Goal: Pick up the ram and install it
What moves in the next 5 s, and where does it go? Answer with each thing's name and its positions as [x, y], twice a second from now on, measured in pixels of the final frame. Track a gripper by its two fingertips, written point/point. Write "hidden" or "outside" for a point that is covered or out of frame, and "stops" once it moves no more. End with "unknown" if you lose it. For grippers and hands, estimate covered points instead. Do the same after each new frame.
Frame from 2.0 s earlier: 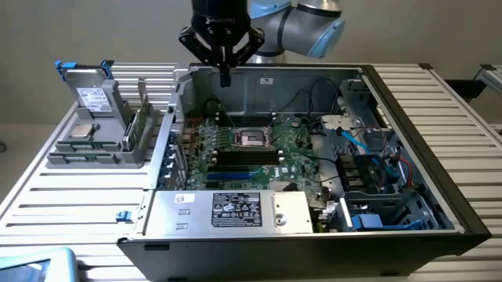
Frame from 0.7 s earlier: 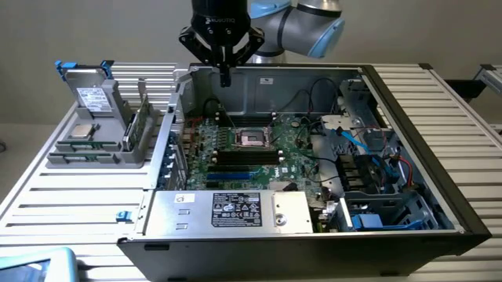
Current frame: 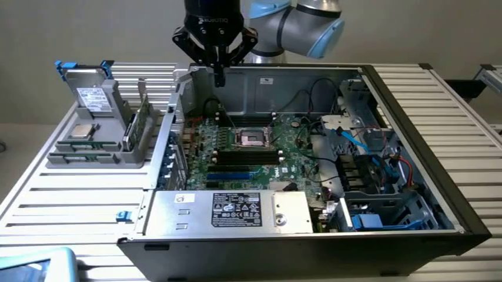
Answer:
gripper: [220, 83]/[220, 83] [212, 83]/[212, 83] [205, 83]/[205, 83] [196, 83]/[196, 83] [183, 83]/[182, 83] [170, 83]/[169, 83] [156, 83]/[156, 83] [143, 83]/[142, 83] [130, 83]/[129, 83] [116, 83]/[116, 83] [103, 83]/[102, 83]

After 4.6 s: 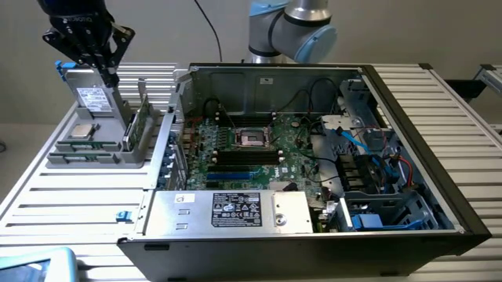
gripper: [113, 83]/[113, 83] [100, 83]/[100, 83] [87, 83]/[86, 83] [78, 81]/[77, 81] [72, 80]/[71, 79] [60, 80]/[59, 80] [51, 79]/[51, 79] stops

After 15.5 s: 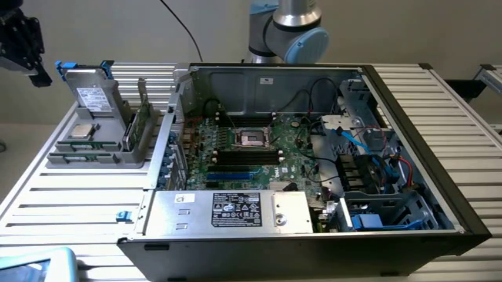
gripper: [44, 83]/[43, 84] [44, 84]/[44, 84] [44, 84]/[44, 84] [44, 84]/[44, 84] [46, 81]/[42, 86] [47, 78]/[40, 89] [48, 78]/[40, 89] [49, 80]/[41, 90] [52, 84]/[44, 95] [55, 88]/[47, 99] [57, 92]/[50, 103]

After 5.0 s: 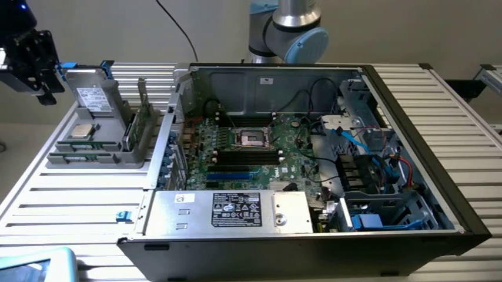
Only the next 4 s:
gripper: [57, 92]/[50, 103] [60, 96]/[53, 107] [63, 100]/[56, 110] [66, 103]/[58, 114] [68, 107]/[61, 118] [70, 111]/[63, 122] [72, 116]/[64, 127] [75, 120]/[68, 131] [78, 124]/[71, 135]

